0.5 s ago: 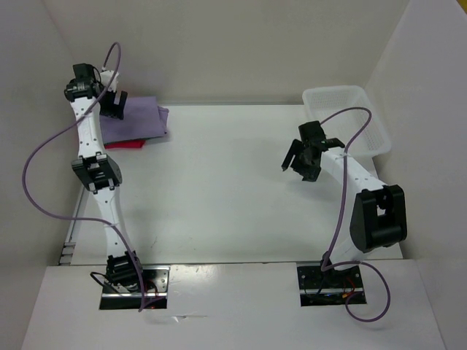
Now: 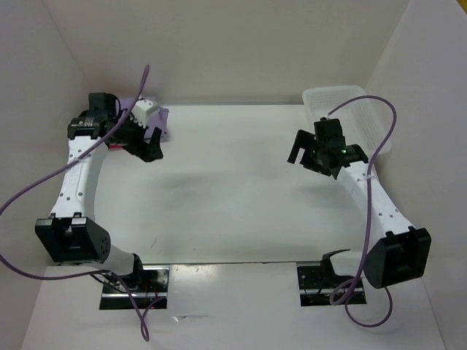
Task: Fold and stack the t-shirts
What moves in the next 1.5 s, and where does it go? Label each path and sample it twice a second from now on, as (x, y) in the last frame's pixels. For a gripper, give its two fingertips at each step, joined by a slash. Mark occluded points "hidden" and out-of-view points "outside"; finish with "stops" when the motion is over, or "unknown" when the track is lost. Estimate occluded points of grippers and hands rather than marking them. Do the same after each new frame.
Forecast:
robot's left gripper: (145, 143)/(162, 155) (146, 177)/(164, 190) (164, 185)/(176, 204) (165, 186)/(176, 206)

